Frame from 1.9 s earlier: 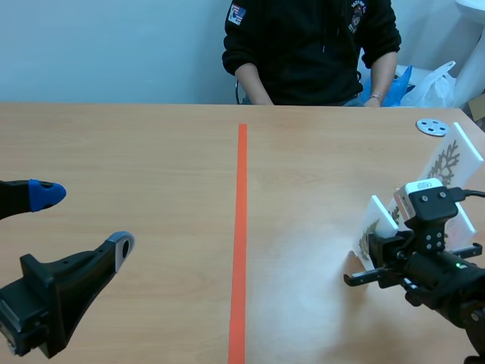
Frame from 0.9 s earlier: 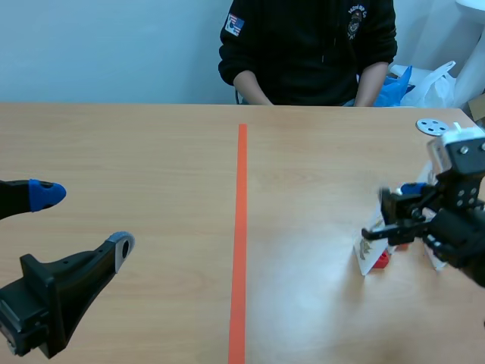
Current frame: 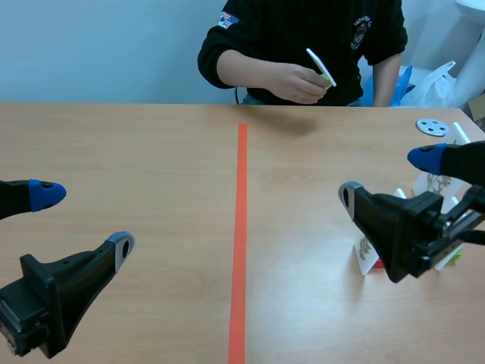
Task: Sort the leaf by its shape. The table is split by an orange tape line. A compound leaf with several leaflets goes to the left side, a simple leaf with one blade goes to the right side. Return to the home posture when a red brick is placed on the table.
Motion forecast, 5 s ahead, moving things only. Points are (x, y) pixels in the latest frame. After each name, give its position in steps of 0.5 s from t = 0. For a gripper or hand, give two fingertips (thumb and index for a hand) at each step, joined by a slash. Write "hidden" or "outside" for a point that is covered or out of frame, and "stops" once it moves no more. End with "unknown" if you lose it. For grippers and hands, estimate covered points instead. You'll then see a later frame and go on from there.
white card with star-shaped leaf: (321, 69) (263, 170) (239, 236) (234, 249) (234, 249) (234, 249) (234, 249) (234, 249) (238, 255) (210, 219) (161, 152)
hand on the left: (323, 76)/(330, 84) (265, 171)/(242, 182) (262, 248)/(220, 244) (273, 241)/(192, 242) outside outside outside outside outside outside outside
robot's left gripper: (65, 198)/(126, 235) (65, 198)/(126, 235) (65, 198)/(126, 235) (68, 199)/(128, 239) (116, 215)/(162, 253) (168, 225)/(206, 267) (214, 230)/(247, 275) (235, 235)/(269, 278) (246, 246)/(257, 260) (250, 253)/(251, 254) (175, 145)/(176, 146)
robot's right gripper: (348, 186)/(411, 156) (336, 198)/(398, 167) (332, 200)/(394, 170) (333, 200)/(394, 170) (333, 199)/(395, 170) (338, 195)/(400, 167) stops

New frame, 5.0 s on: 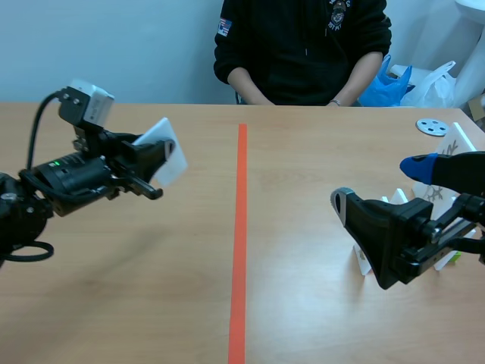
white card with star-shaped leaf: (161, 152) (81, 153) (55, 181) (53, 193) (58, 199) stops
red and green brick stack: hidden hidden hidden hidden hidden hidden hidden (313, 87) (274, 102) (251, 170) (238, 234)
hand on the left: outside outside outside outside outside outside outside (315, 78)/(322, 86) (297, 111)/(276, 85) (283, 182)/(241, 147) (272, 228)/(217, 202)
robot's left gripper: (175, 145)/(176, 146) (86, 141)/(87, 141) (57, 171)/(58, 171) (55, 186)/(56, 186) (49, 187)/(58, 185) (15, 116)/(49, 112) (97, 142)/(141, 174) (118, 205)/(171, 243) (116, 200)/(169, 234) stops
robot's right gripper: (340, 194)/(403, 166) (340, 194)/(403, 166) (340, 194)/(403, 166) (340, 194)/(403, 166) (340, 194)/(403, 166) (340, 194)/(403, 166) (340, 194)/(403, 166) (361, 198)/(423, 171) stops

